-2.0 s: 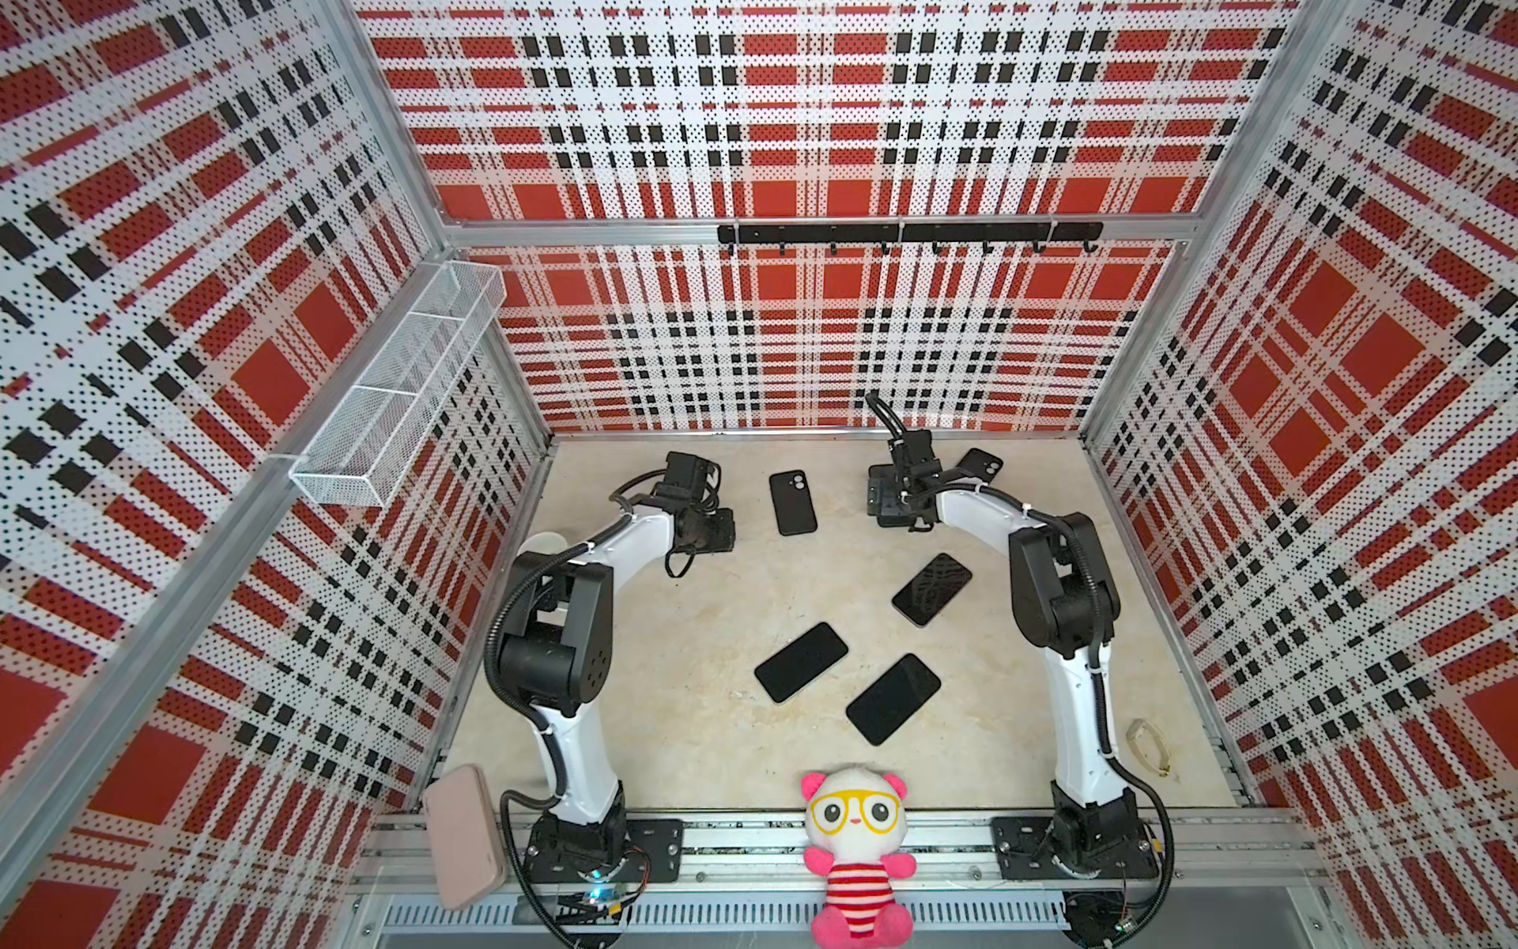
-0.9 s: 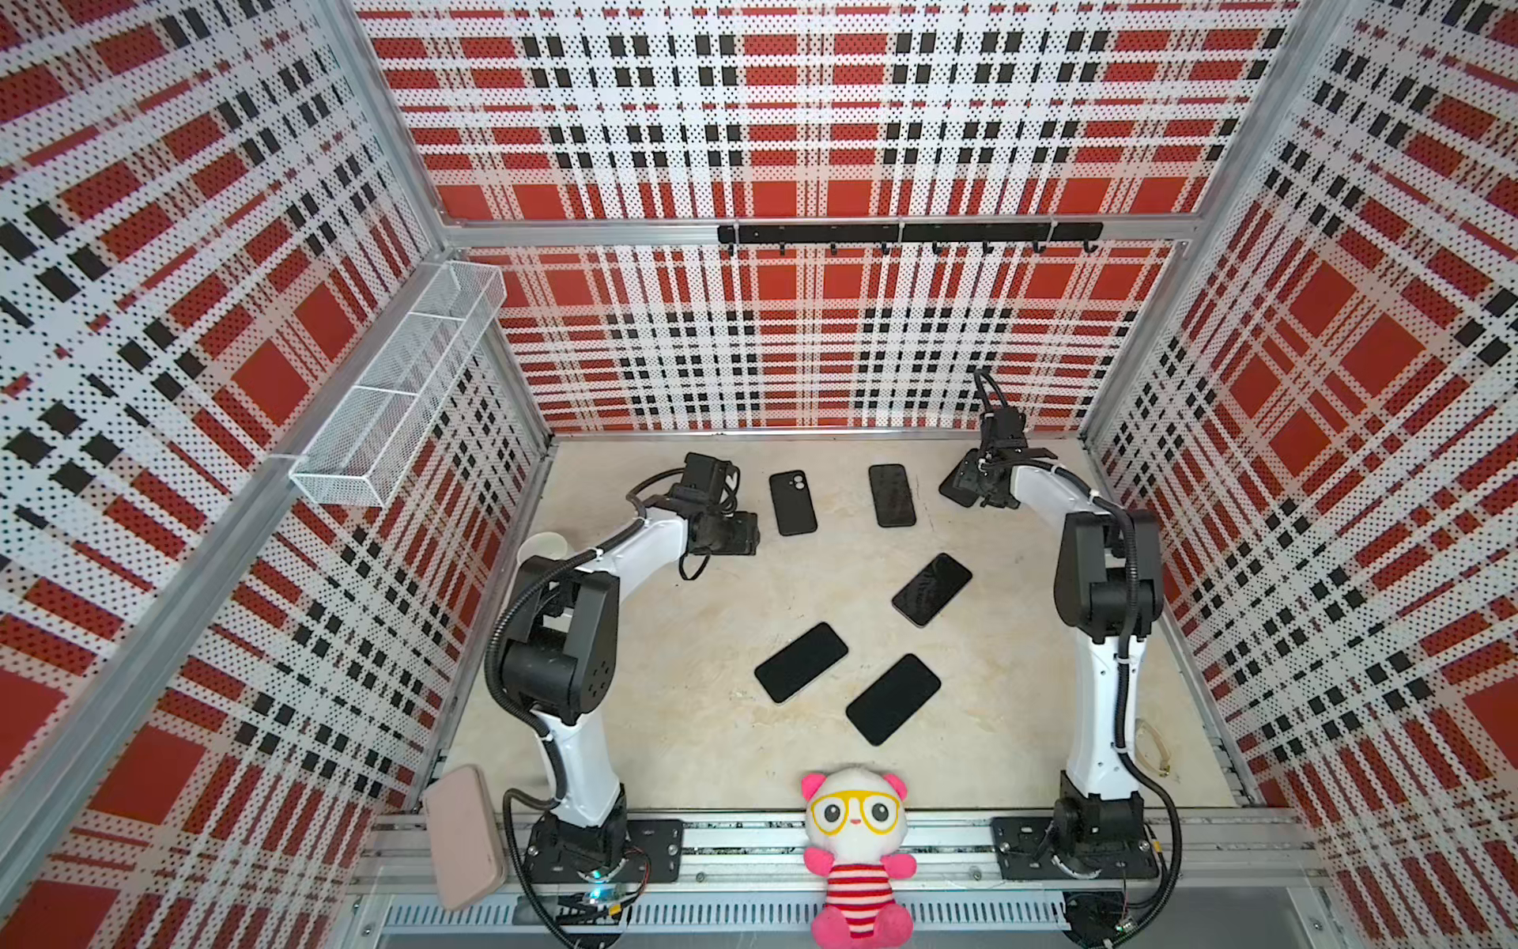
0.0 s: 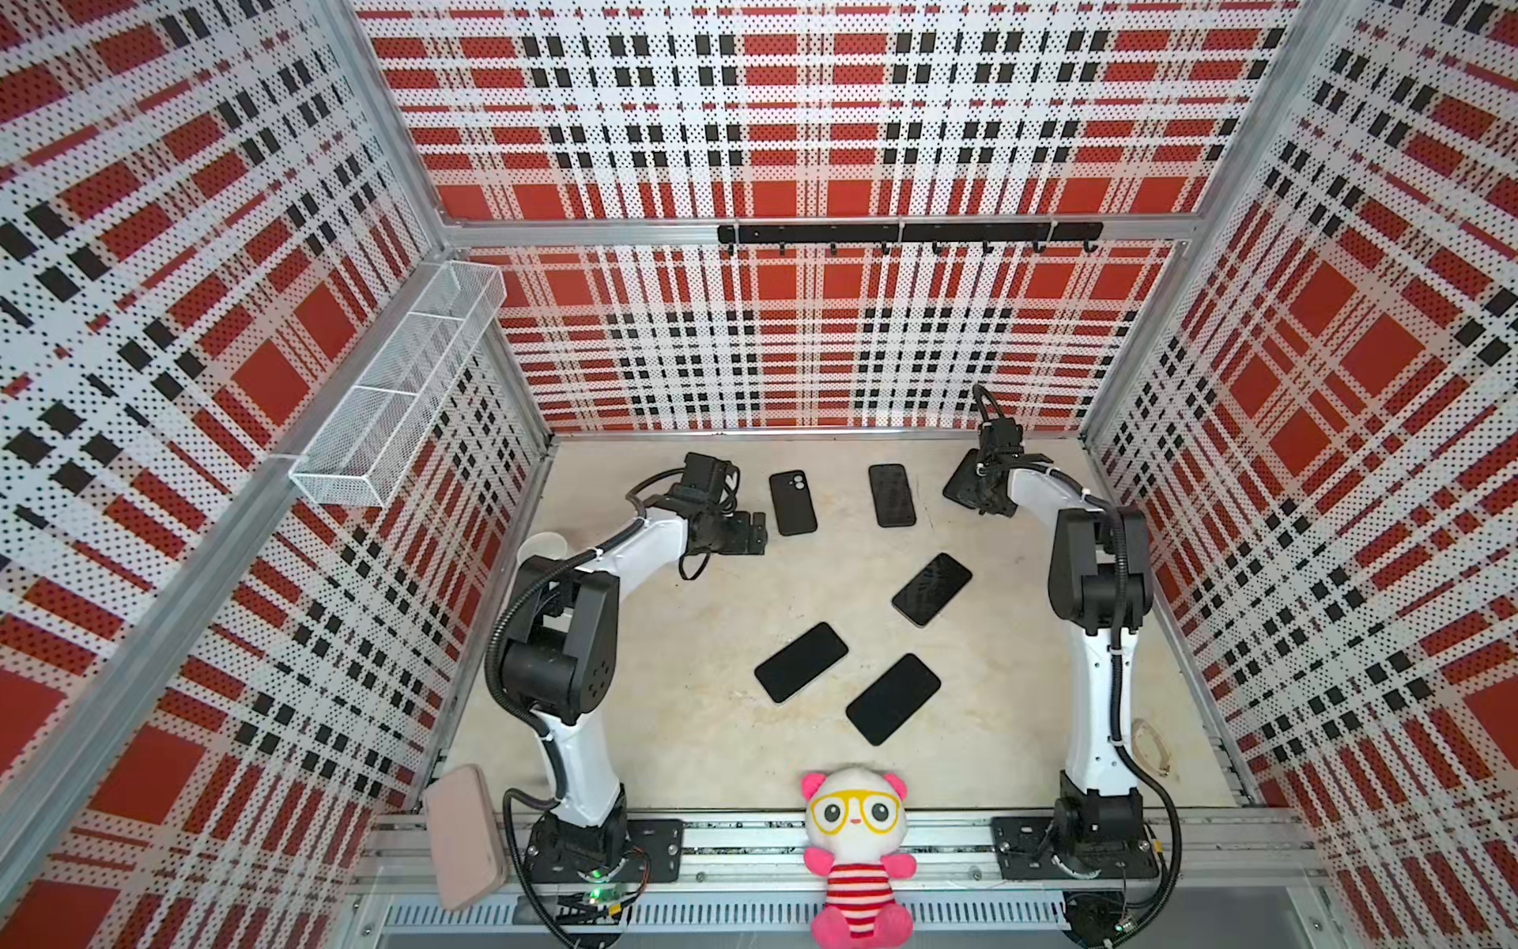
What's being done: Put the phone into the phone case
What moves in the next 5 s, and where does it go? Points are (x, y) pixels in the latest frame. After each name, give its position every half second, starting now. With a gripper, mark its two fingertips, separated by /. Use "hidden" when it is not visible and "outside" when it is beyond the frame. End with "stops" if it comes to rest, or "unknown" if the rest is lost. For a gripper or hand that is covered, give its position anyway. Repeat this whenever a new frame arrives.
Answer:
black phone case: (970, 477) (980, 479) (922, 507) (866, 557) (850, 580) (837, 598) stops
robot's left gripper: (719, 540)/(767, 539) (716, 539)/(765, 538) (708, 538)/(758, 536) (691, 535)/(742, 532) (691, 535)/(741, 532) (691, 535)/(742, 533) (701, 535)/(752, 537) (782, 585)/(827, 617) (783, 630)/(822, 670) (786, 642)/(823, 684) (790, 646)/(817, 677)
robot's right gripper: (983, 497)/(986, 499) (999, 499)/(1001, 499) (969, 502)/(970, 502) (873, 556)/(873, 555) (862, 575)/(862, 574) (860, 582)/(858, 562) (866, 598)/(872, 548) (889, 560)/(933, 535) (936, 537)/(987, 533) (935, 550)/(985, 548) (935, 553)/(986, 550)

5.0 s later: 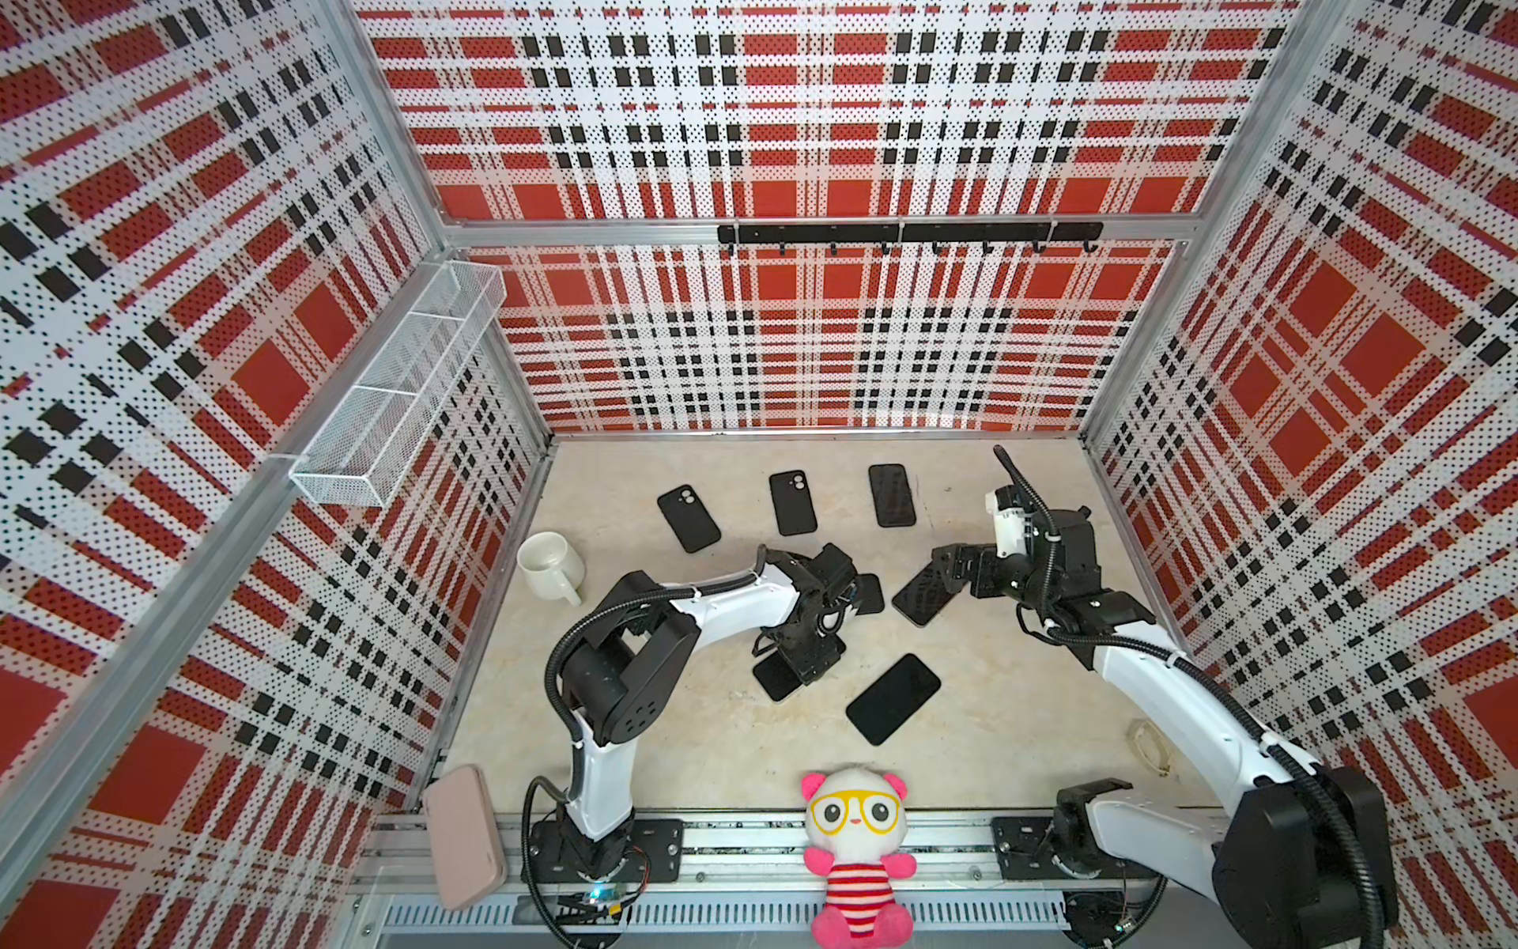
black smartphone: (799, 662) (778, 636) (747, 577) (745, 578) (745, 572) (745, 571) (755, 560) (809, 561) (862, 562) (872, 569) (860, 578)
robot's left gripper: (790, 646)/(817, 677) (768, 620)/(803, 641) (734, 583)/(763, 561) (736, 593)/(741, 555) (740, 587)/(739, 548) (742, 589)/(741, 550) (738, 580)/(743, 532) (703, 516)/(741, 484) (750, 528)/(791, 521) (780, 567)/(808, 566) (788, 592)/(810, 591)
robot's right gripper: (935, 553)/(985, 551) (909, 568)/(953, 562) (811, 597)/(834, 581) (774, 594)/(789, 587) (758, 587)/(767, 583) (763, 586)/(767, 584) (780, 567)/(783, 565) (872, 522)/(876, 522) (912, 538)/(915, 539) (892, 561)/(895, 563) (885, 572)/(888, 574)

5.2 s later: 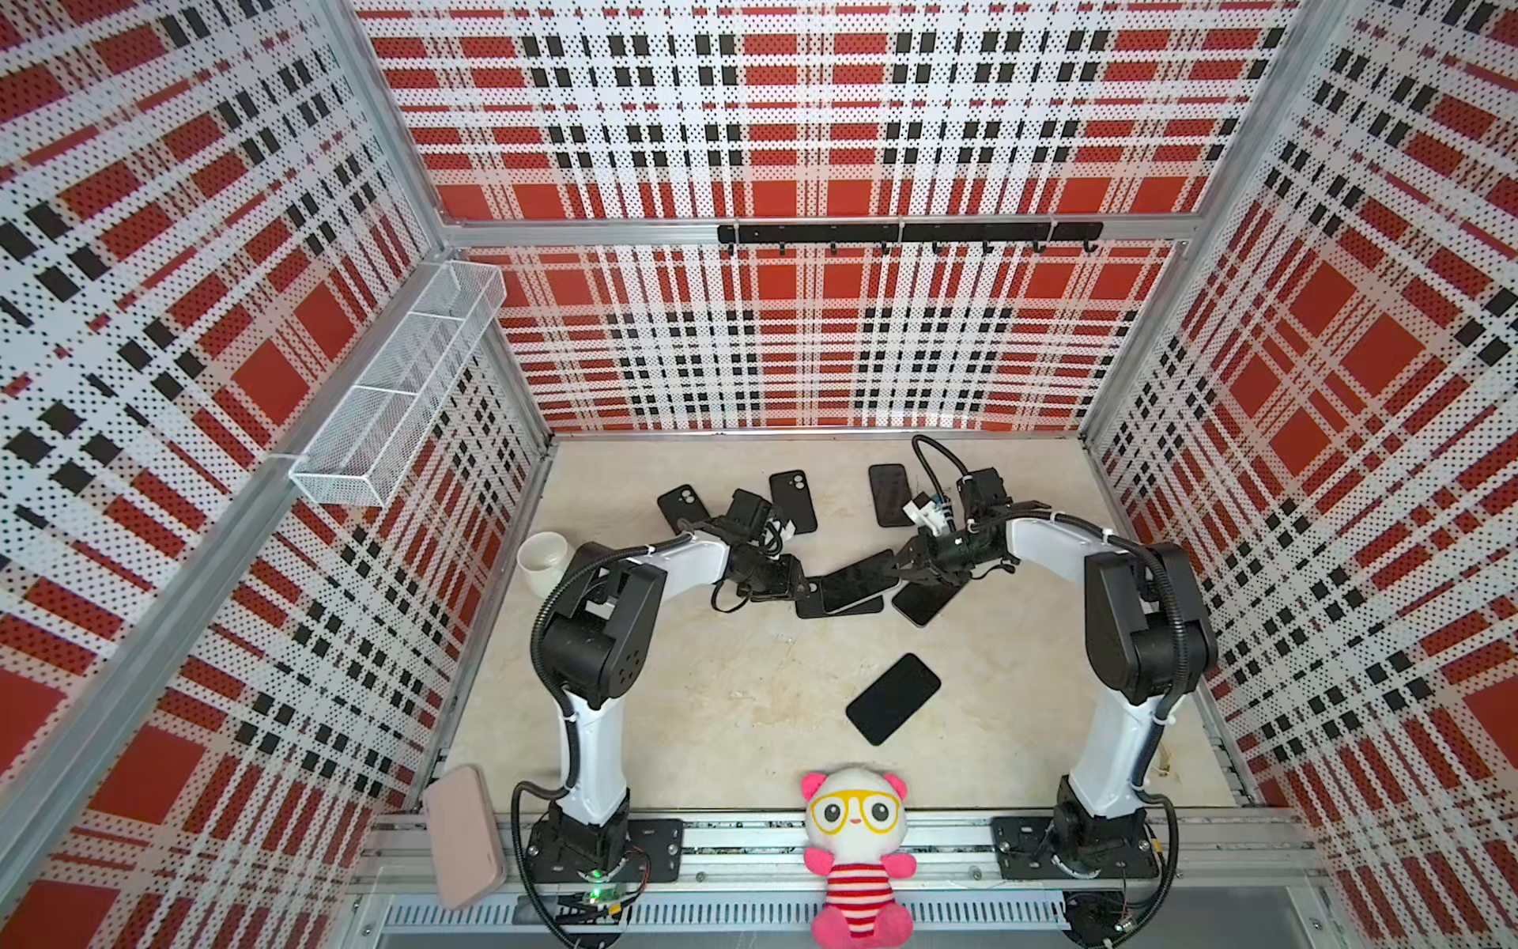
robot's right gripper: (883, 572)/(886, 574) (865, 577)/(867, 579) (863, 587)/(866, 589) (860, 591)/(862, 593) (853, 586)/(857, 589) (856, 588)/(873, 594) (874, 581)/(890, 583) (881, 602)/(891, 603) (879, 606)/(882, 606) (878, 617)/(880, 617) (875, 618)/(876, 618)

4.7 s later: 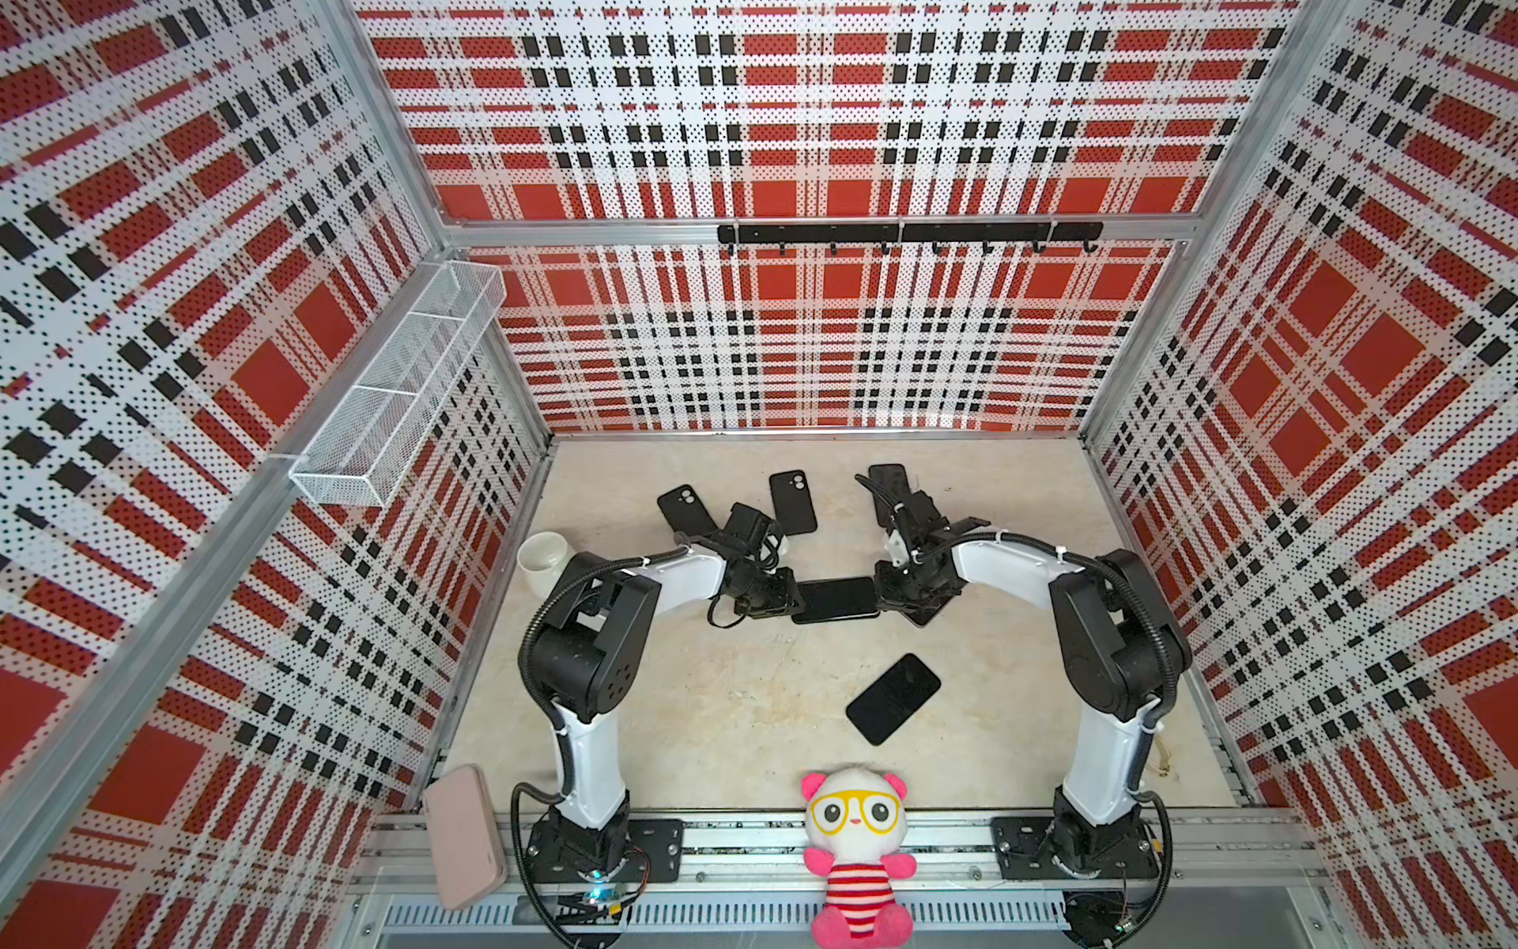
robot's right gripper: (877, 617)/(878, 617) (875, 617)/(877, 618) (884, 605)/(894, 605) (878, 604)/(884, 605) (871, 609)/(874, 609) (870, 618)/(873, 619) (870, 613)/(875, 614) (883, 559)/(893, 559) (877, 573)/(884, 573) (872, 583)/(877, 583) (874, 596)/(878, 596)

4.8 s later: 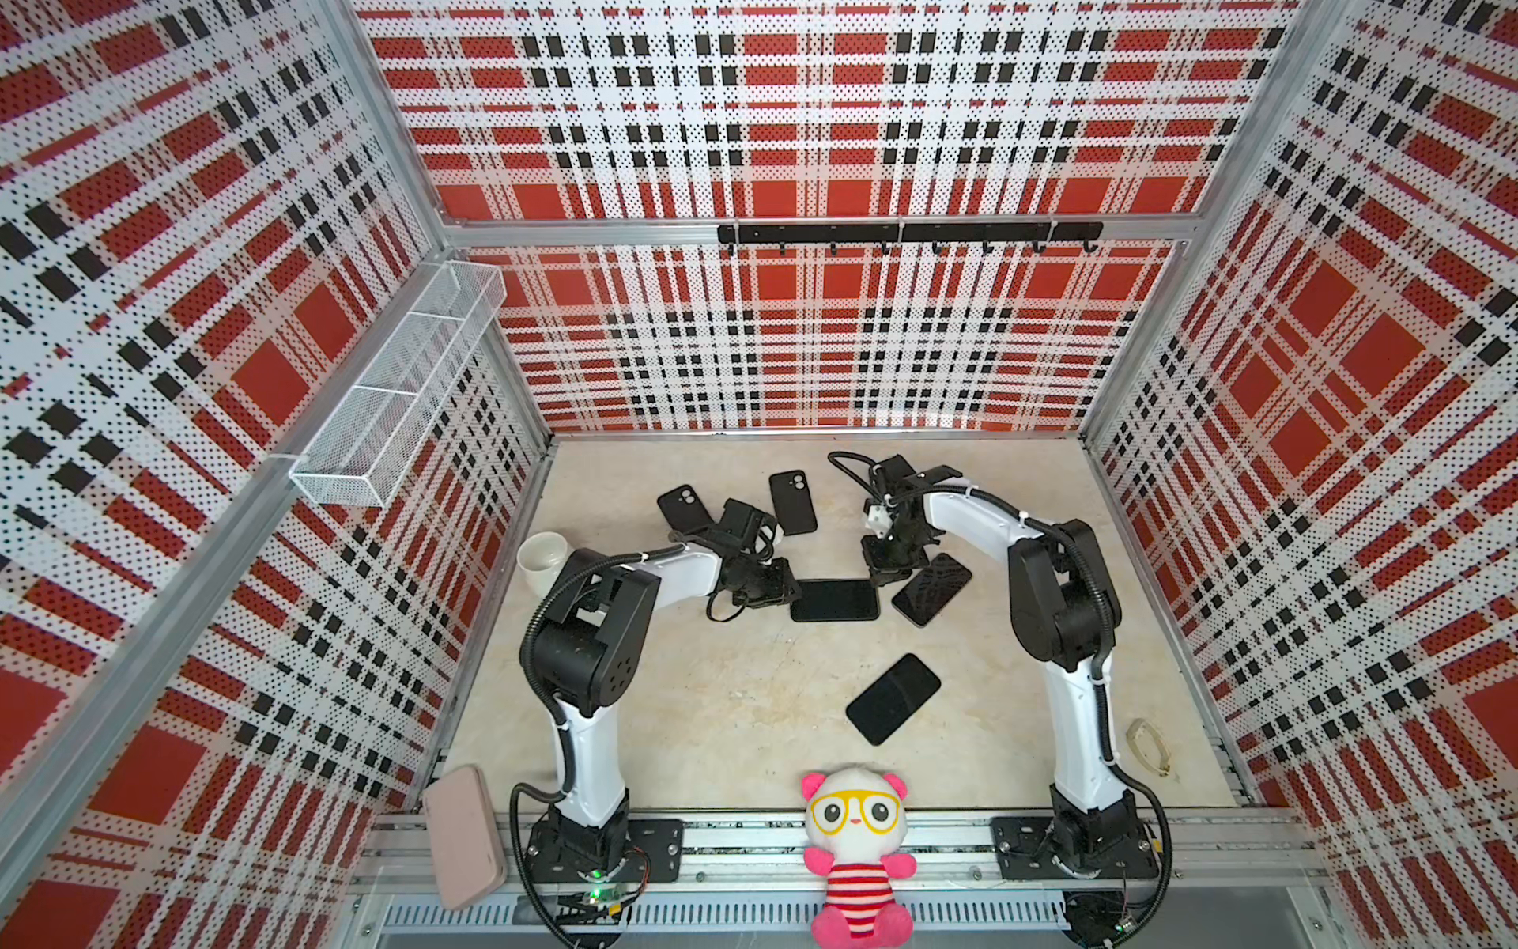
black phone case: (835, 600) (835, 600) (835, 600) (835, 600) (835, 600) (835, 600) (833, 599) (834, 588) (859, 545) (905, 503) (943, 479)
black smartphone: (835, 600) (835, 600) (835, 600) (835, 600) (835, 600) (835, 600) (833, 599) (834, 588) (859, 545) (905, 503) (943, 479)
robot's left gripper: (788, 598)/(802, 595) (792, 598)/(805, 595) (791, 597)/(804, 595) (750, 561)/(776, 557) (729, 554)/(755, 550) (723, 553)/(748, 549) (723, 553)/(748, 549) (723, 552)/(748, 548) (713, 549)/(737, 544) stops
robot's right gripper: (873, 587)/(877, 587) (873, 599)/(877, 599) (866, 593)/(877, 592) (850, 575)/(885, 542) (858, 618)/(859, 569) (854, 623)/(852, 574) (855, 623)/(852, 581) (852, 616)/(855, 577) (862, 573)/(879, 538) (918, 507)/(955, 495) (928, 498)/(966, 496)

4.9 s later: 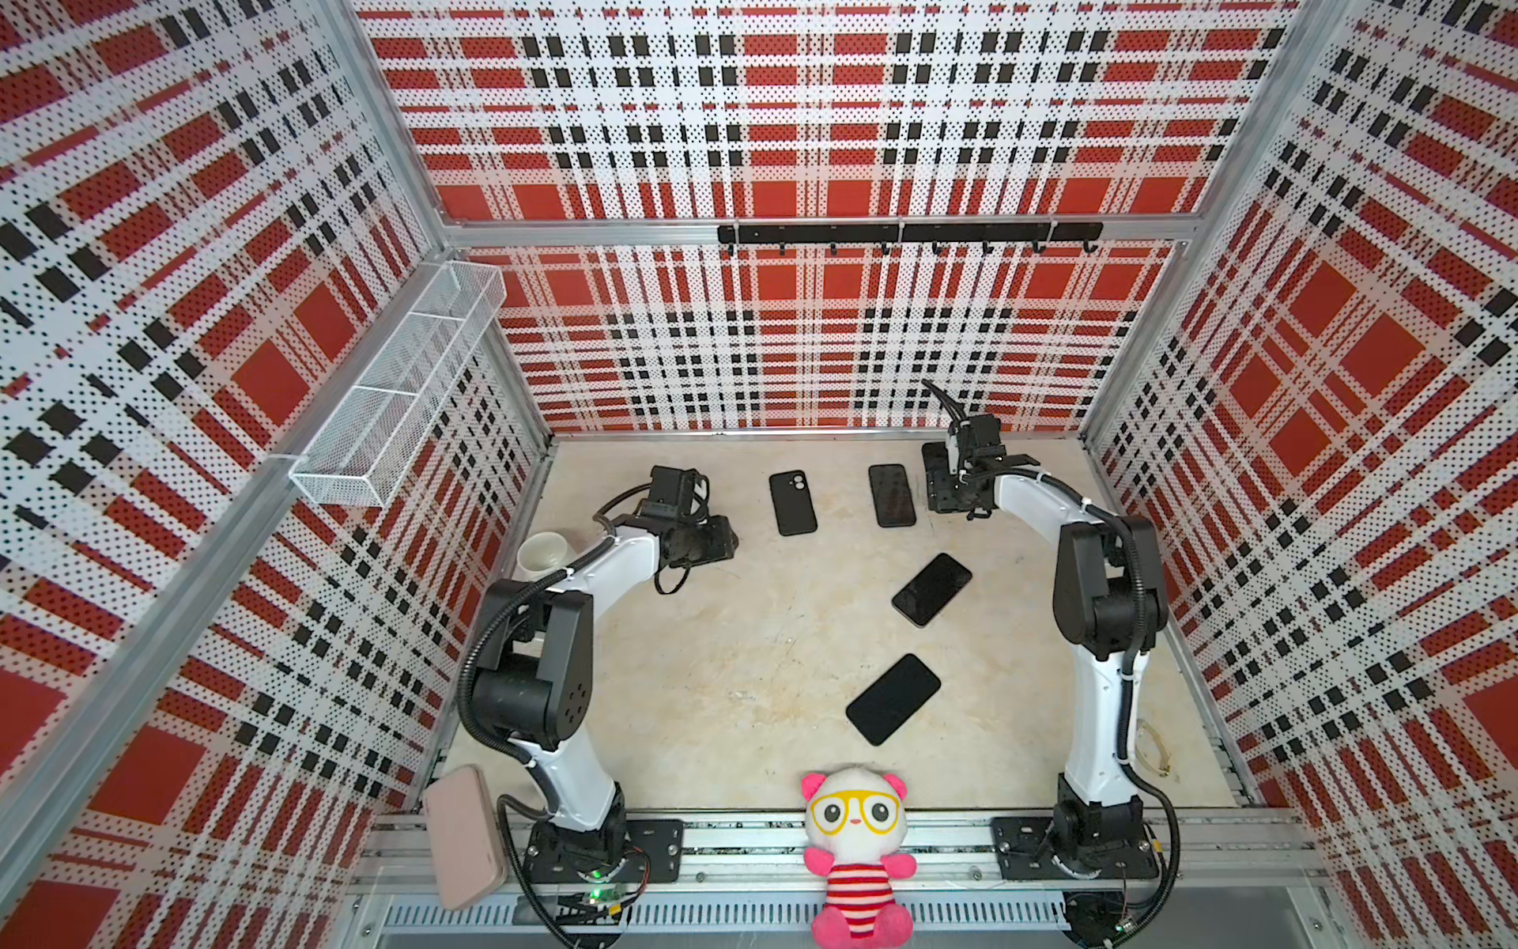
black phone case: (792, 501) (792, 501) (792, 501) (792, 501) (792, 501) (792, 501) (792, 501) (800, 504) (827, 530) (841, 577) (838, 600)
robot's left gripper: (713, 547)/(736, 542) (713, 547)/(737, 542) (713, 547)/(737, 542) (714, 545)/(737, 540) (709, 540)/(734, 536) (699, 539)/(729, 533) (692, 541)/(737, 531) (688, 541)/(736, 530) stops
robot's right gripper: (930, 492)/(968, 490) (925, 509)/(962, 507) (919, 503)/(967, 502) (927, 491)/(978, 496) (853, 473)/(889, 472) (808, 497)/(835, 496) (807, 502)/(824, 501) (817, 506)/(818, 506) (847, 512)/(848, 511) (850, 559)/(851, 558) (843, 583)/(843, 581)

